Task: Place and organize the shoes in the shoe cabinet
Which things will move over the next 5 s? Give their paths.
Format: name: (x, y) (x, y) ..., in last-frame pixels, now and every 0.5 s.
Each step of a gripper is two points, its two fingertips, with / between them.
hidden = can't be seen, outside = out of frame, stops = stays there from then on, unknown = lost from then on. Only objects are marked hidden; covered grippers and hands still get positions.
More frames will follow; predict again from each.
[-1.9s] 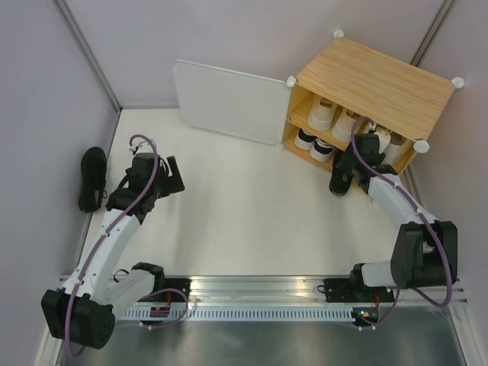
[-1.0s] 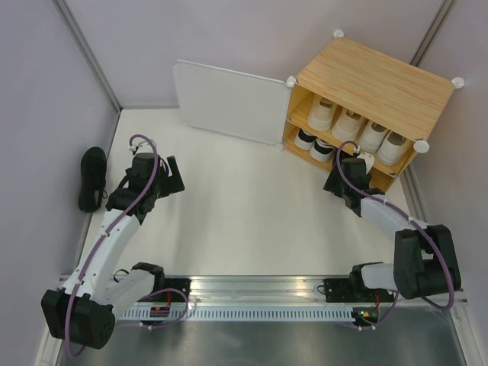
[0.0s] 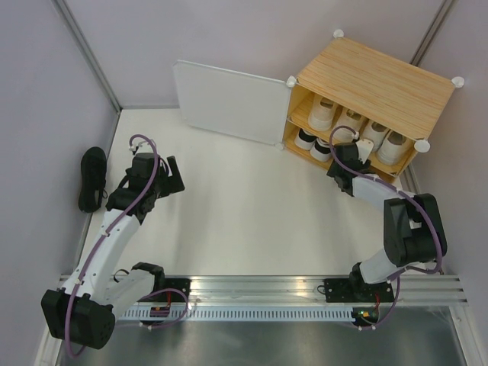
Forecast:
robot's right gripper: (338, 171)/(354, 178) (337, 168)/(357, 177) (342, 168)/(356, 177) (346, 172)/(350, 175) (348, 167)/(351, 170) (349, 167)/(352, 169) (349, 165)/(352, 167) (351, 165)/(354, 166) (338, 160)/(358, 169) (347, 162)/(366, 174) (350, 168)/(352, 169)

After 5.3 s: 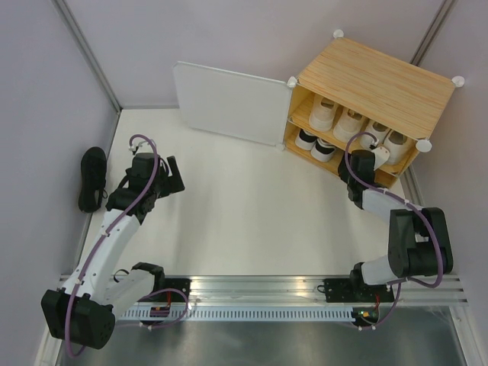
black shoe: (92, 179) (92, 179) (92, 179) (92, 179) (92, 179) (92, 179) (92, 179) (92, 179) (92, 179) (92, 179) (103, 175)
robot's left gripper: (153, 188)/(179, 181) (153, 188)/(179, 181) (152, 188)/(179, 181) (153, 189)/(179, 182) (130, 196)/(155, 185) (97, 207)/(116, 192) (86, 207)/(104, 195) (82, 204)/(99, 191) (79, 210)/(96, 198) (81, 214)/(95, 206) (89, 209)/(89, 209)
robot's right gripper: (348, 171)/(349, 171) (350, 169)/(350, 170) (344, 164)/(352, 170) (336, 174)/(356, 185) (318, 184)/(341, 189) (301, 210)/(322, 209) (299, 212)/(319, 210) stops

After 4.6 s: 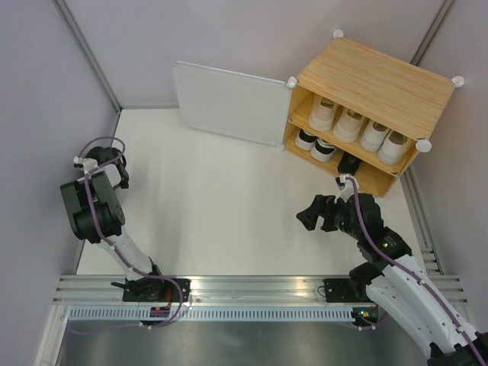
black shoe: (92, 179) (105, 174) (154, 161) (242, 175) (288, 195) (295, 201) (295, 201) (295, 201) (296, 201) (299, 204) (324, 195)
robot's left gripper: (82, 214)/(95, 207) (90, 208)/(90, 208) (140, 187)/(140, 187) (235, 198)/(235, 198) (271, 219)/(278, 218) (257, 206)/(282, 202) (180, 182)/(202, 170) (159, 194)/(183, 184) stops
robot's right gripper: (297, 215)/(318, 213) (298, 215)/(318, 212) (300, 213)/(320, 211) (306, 208)/(327, 206) (312, 207)/(336, 207) (309, 208)/(331, 210) (293, 215)/(314, 216) (267, 218)/(286, 215) (264, 219)/(277, 217) (276, 218)/(276, 217) (301, 206)/(301, 206)

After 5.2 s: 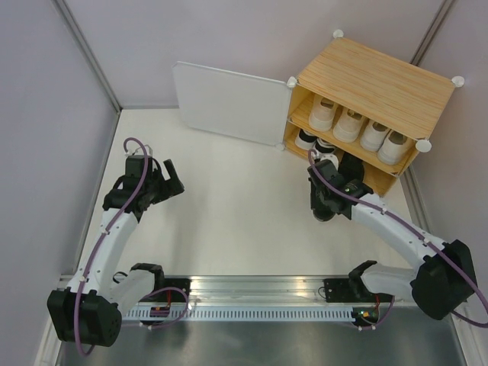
black shoe: (339, 188) (348, 188) (354, 192) (362, 186) (371, 176) (374, 184) (373, 183) (375, 179) (377, 176) (379, 171) (380, 168)
robot's right gripper: (317, 202)/(317, 202) (327, 199)/(327, 199) (330, 206)/(330, 206) (341, 195)/(341, 195) (353, 184)/(353, 184) (353, 181)/(370, 184) (355, 189)/(377, 201) (353, 200)/(368, 210) (363, 198)/(371, 203) (366, 195)/(371, 198) (362, 176)/(365, 178)

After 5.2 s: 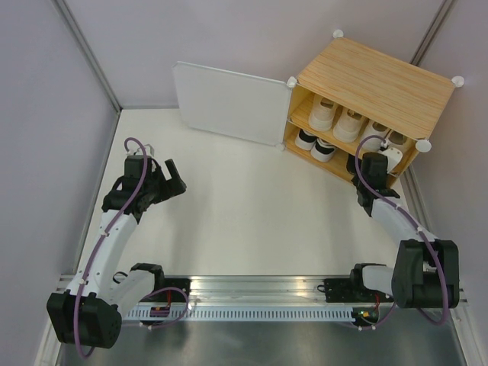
robot's right gripper: (362, 175)/(366, 177) (351, 165)/(363, 169) (352, 166)/(364, 171) (349, 168)/(362, 171) (347, 166)/(360, 170) (351, 180)/(358, 184) (368, 187)/(371, 189) (371, 174)/(374, 176) (372, 188)/(376, 191) (375, 196)/(378, 199) (373, 190)/(375, 193)

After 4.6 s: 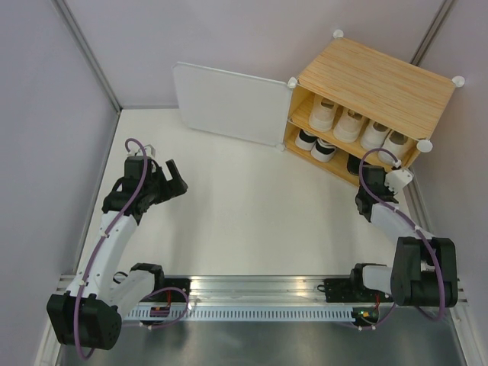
robot's right gripper: (375, 195)/(378, 198) (371, 188)/(373, 191) (361, 180)/(366, 183) (365, 175)/(378, 186) (368, 178)/(377, 185) (371, 180)/(371, 180) (361, 177)/(361, 177) (367, 181)/(367, 181) (371, 180)/(371, 180) (367, 176)/(367, 176) (372, 180)/(372, 180)

